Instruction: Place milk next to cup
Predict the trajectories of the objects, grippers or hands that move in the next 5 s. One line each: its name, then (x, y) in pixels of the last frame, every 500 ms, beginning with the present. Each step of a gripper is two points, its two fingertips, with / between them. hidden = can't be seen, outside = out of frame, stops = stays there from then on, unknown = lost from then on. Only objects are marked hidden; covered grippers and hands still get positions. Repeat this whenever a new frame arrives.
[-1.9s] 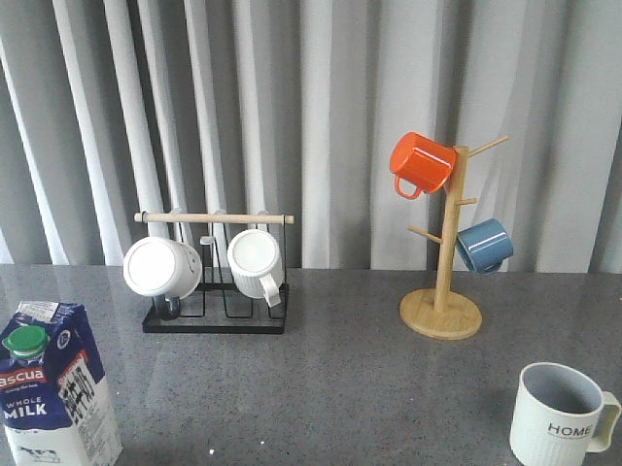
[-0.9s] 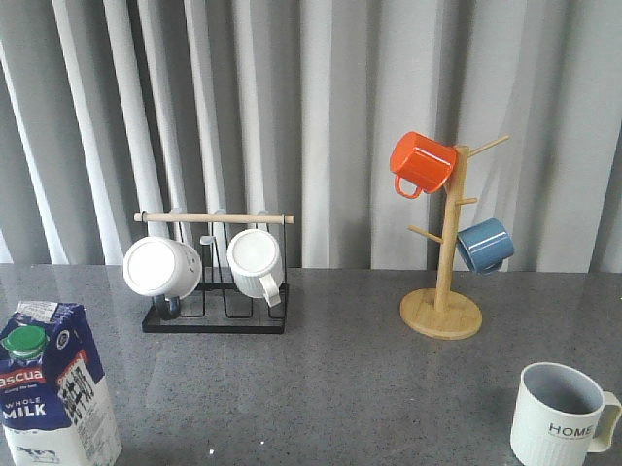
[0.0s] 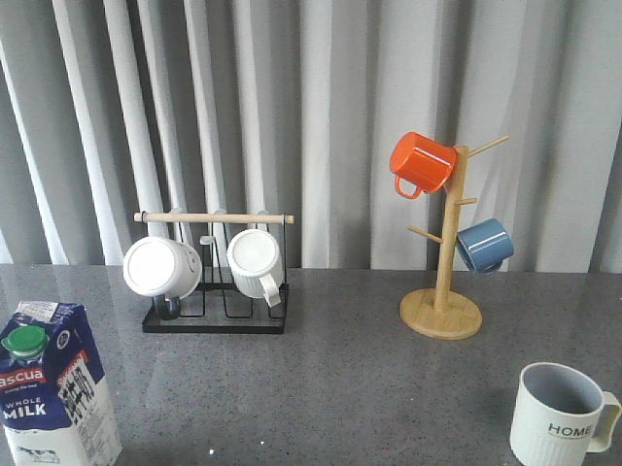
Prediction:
white HOME mug: (562, 416) (562, 416) (562, 416) (562, 416) (562, 416) (562, 416) (562, 416) (562, 416) (523, 412) (442, 407) (393, 408)
robot's right gripper: outside outside outside outside outside outside outside outside (620, 419)/outside (505, 391)/(508, 391) (453, 421)/(455, 420)

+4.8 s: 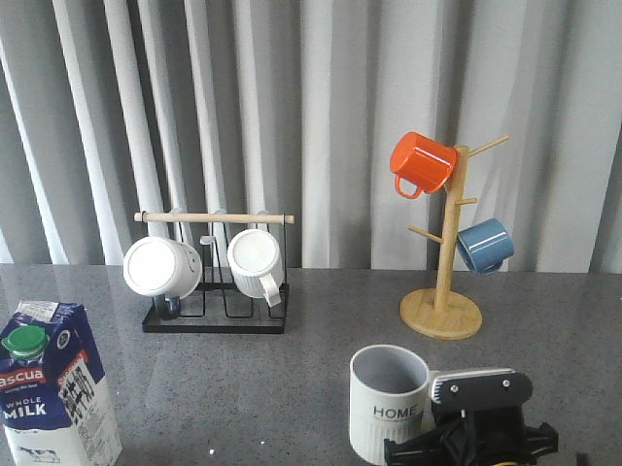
robot's right gripper: (456, 405)/(459, 405) (454, 420)/(458, 420) (446, 427)/(470, 424) (470, 427)/(497, 421) (581, 356)/(604, 352) outside outside outside stops

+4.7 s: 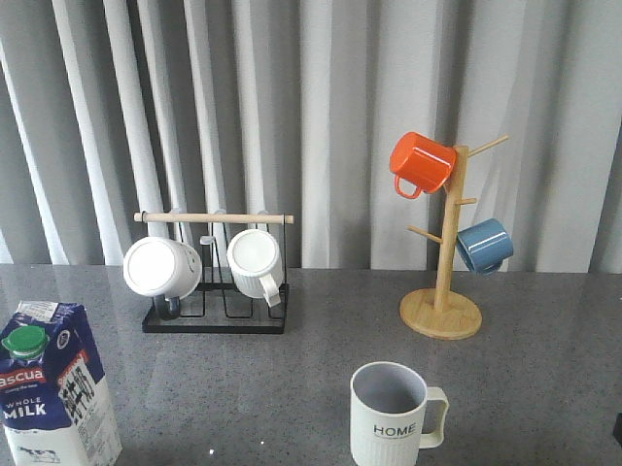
blue and white milk carton: (58, 389) (58, 389) (58, 389) (55, 388) (51, 384) (49, 370) (70, 350) (120, 324) (164, 321) (213, 346) (259, 365)
robot's left gripper: outside outside/(15, 388) outside/(61, 372) (25, 351)/(89, 349) (37, 358)/(75, 356) (31, 338)/(69, 335) (61, 307)/(97, 308) (113, 274)/(148, 273) (154, 268)/(191, 269) (216, 306)/(257, 305) (245, 318)/(286, 310)

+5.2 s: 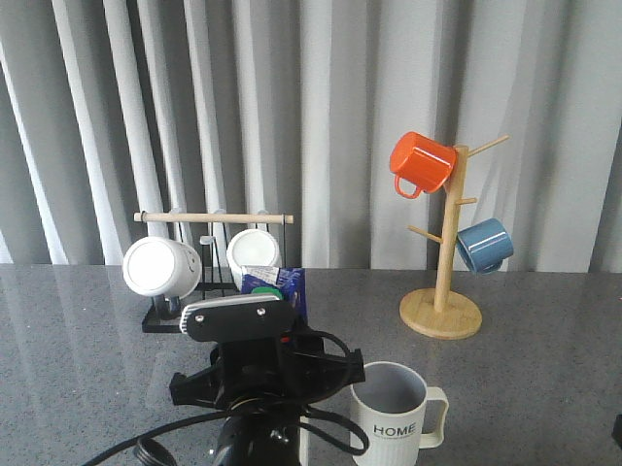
blue and white milk carton: (273, 370) (286, 379) (289, 380) stops
robot's left gripper: (256, 327)/(297, 322) (267, 340)/(306, 331) (275, 342)/(314, 336) (276, 340)/(315, 335) (276, 340)/(314, 335) (272, 338)/(311, 333) (267, 344)/(331, 338) (268, 272)/(339, 270) (153, 145)/(175, 143) outside (166, 40)/(166, 40)

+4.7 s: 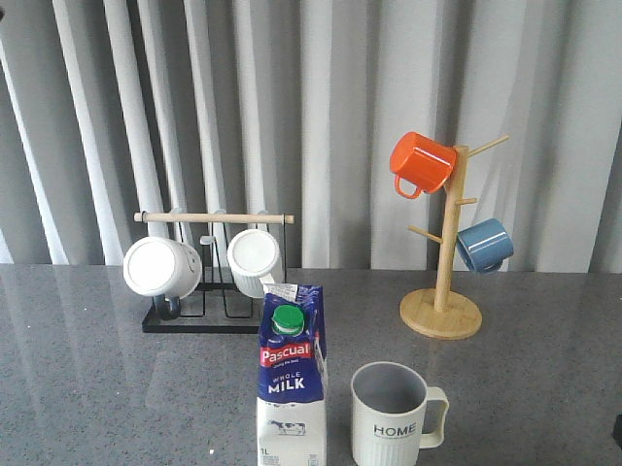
robot's left gripper: outside (153, 222)/(153, 222) outside outside outside stops

